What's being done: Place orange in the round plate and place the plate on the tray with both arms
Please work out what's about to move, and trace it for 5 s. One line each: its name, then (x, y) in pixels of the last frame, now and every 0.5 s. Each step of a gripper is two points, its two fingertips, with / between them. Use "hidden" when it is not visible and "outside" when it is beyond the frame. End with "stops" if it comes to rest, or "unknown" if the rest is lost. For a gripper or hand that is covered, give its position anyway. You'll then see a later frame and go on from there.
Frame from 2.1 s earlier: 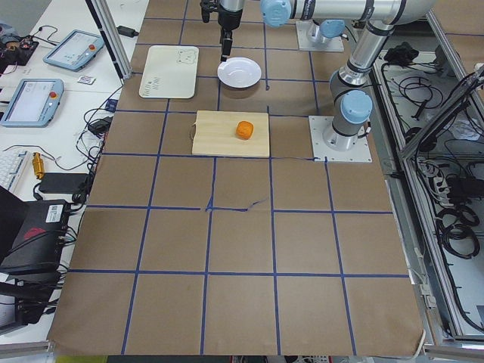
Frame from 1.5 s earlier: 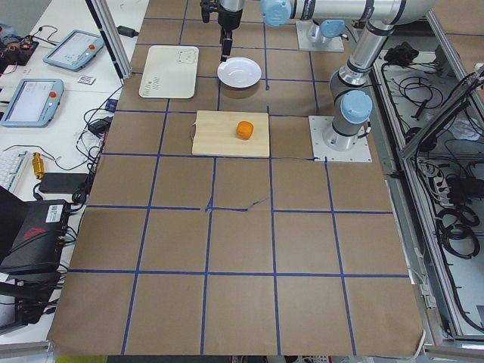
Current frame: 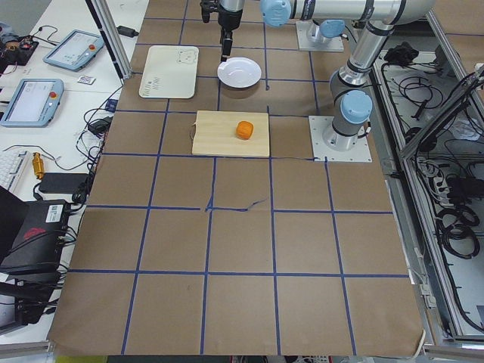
orange: (244, 130) (244, 130) (244, 130) (244, 130) (244, 130) (244, 130) (243, 119) (242, 96) (240, 74) (239, 69) (238, 70)
robot's left gripper: (224, 63)/(223, 48) (224, 63)/(223, 48) (228, 70)/(227, 55) (244, 104)/(241, 89) (251, 126)/(251, 112) (247, 137)/(249, 124) (243, 130)/(244, 120) (237, 92)/(235, 81) (243, 74)/(239, 63) (245, 73)/(241, 60) (234, 68)/(231, 52)

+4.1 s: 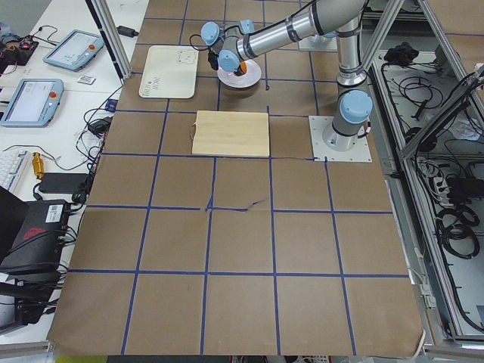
orange: (240, 69) (239, 69) (238, 69) (238, 67) (238, 67) (238, 67) (237, 67) (235, 67) (233, 67) (231, 69) (229, 72)
white round plate: (239, 73) (239, 73) (239, 73) (239, 73) (239, 73) (239, 73) (238, 72) (236, 71) (235, 71) (232, 69) (230, 67)
robot's left gripper: (244, 74)/(240, 63) (244, 73)/(240, 58) (232, 64)/(229, 49) (227, 43)/(228, 27) (221, 51)/(222, 36) (220, 56)/(221, 41) (221, 57)/(221, 42) (223, 57)/(224, 42) (227, 59)/(227, 44) stops
robot's right gripper: outside outside (232, 0)/outside (223, 16)/(227, 9) (219, 44)/(221, 39) (224, 60)/(224, 56) (227, 67)/(226, 63) (228, 70)/(227, 67) (228, 71)/(227, 69) (226, 69)/(226, 67) (219, 57)/(218, 57)

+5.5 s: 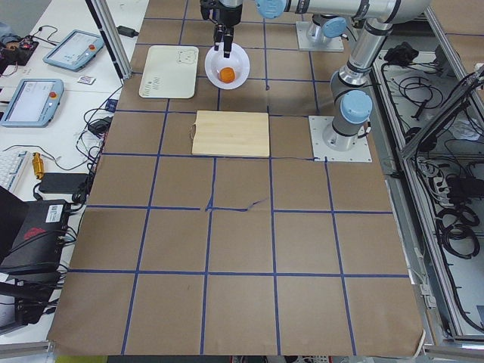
orange: (227, 75) (221, 69) (203, 68) (184, 67) (168, 67) (170, 71) stops
white round plate: (227, 66) (222, 60) (205, 59) (187, 60) (172, 60) (173, 65) (174, 68) stops
robot's right gripper: (214, 52)/(214, 52) (209, 44)/(209, 44) (189, 38)/(189, 39) (166, 42)/(166, 42) (165, 49)/(166, 50) (166, 54)/(166, 55) (168, 59)/(168, 60) (164, 50)/(167, 54) (166, 34)/(171, 35) (190, 12)/(195, 6) outside

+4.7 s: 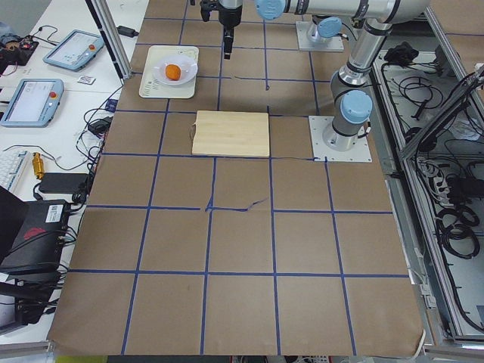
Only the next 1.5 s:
robot's right gripper: (198, 4)/outside outside outside outside

